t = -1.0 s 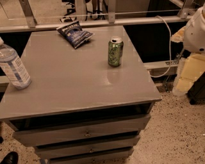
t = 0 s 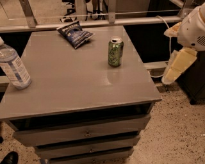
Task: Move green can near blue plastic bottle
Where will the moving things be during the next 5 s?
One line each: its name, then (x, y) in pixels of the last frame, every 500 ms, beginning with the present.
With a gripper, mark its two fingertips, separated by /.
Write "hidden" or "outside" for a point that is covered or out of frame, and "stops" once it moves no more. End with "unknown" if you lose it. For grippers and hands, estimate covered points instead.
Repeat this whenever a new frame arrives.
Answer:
green soda can: (115, 52) (115, 52) (115, 52) (115, 52) (115, 52) (115, 52) (114, 53) (110, 47) (102, 43) (95, 44) (81, 48)
robot gripper: (165, 81)/(165, 33) (153, 69)/(156, 27) (140, 57)/(147, 21) (129, 51)/(138, 20) (121, 58)/(130, 29) (114, 61)/(123, 38) (109, 58)/(115, 44) (104, 53)/(111, 40) (96, 49)/(103, 34) (89, 50)/(97, 35) (75, 54)/(82, 39)

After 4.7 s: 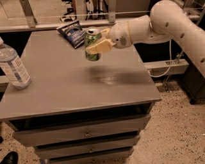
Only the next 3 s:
green soda can: (93, 44) (76, 50) (58, 56) (44, 61) (37, 67) (35, 68) (33, 70)
robot gripper: (87, 50)/(94, 36) (69, 56)/(77, 41) (52, 61)/(59, 47) (37, 66)/(45, 53) (29, 71)/(37, 58) (28, 75)/(37, 57) (29, 83)/(42, 52)

